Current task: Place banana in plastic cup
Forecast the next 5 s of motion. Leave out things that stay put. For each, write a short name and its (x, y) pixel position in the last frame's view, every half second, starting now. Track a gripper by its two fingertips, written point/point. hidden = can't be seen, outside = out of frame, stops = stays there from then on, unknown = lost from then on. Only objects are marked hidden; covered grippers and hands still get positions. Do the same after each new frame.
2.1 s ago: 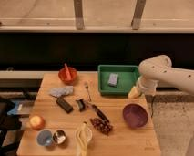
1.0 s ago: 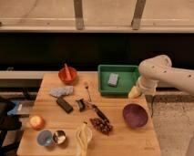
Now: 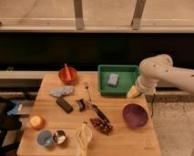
half-peeled banana: (82, 140) (82, 140) (82, 140) (82, 140) (82, 140) (82, 140) (82, 140) (82, 140) (82, 140) (84, 134) (86, 129)
robot's right gripper: (131, 97)/(151, 93) (119, 98)/(137, 91) (99, 102)/(116, 91) (89, 105)/(106, 93) (89, 111)/(105, 99) (85, 124)/(101, 110) (81, 131)/(97, 116) (76, 137)/(93, 120) (78, 137)/(90, 126) (84, 133)/(86, 131) (88, 125)/(89, 124)

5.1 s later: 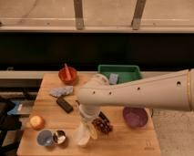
half-peeled banana: (87, 127) (81, 123) (70, 123) (59, 126) (52, 130) (45, 135) (41, 139) (43, 140) (45, 140) stops
robot's right gripper: (88, 123)/(89, 122) (82, 116)/(83, 115) (67, 117)/(68, 116) (65, 117)/(66, 116) (57, 119)/(58, 118) (44, 129)/(45, 127) (38, 139)/(42, 130) (38, 145)/(49, 124) (39, 145)/(50, 124) (39, 136)/(51, 114) (50, 111)/(65, 94)

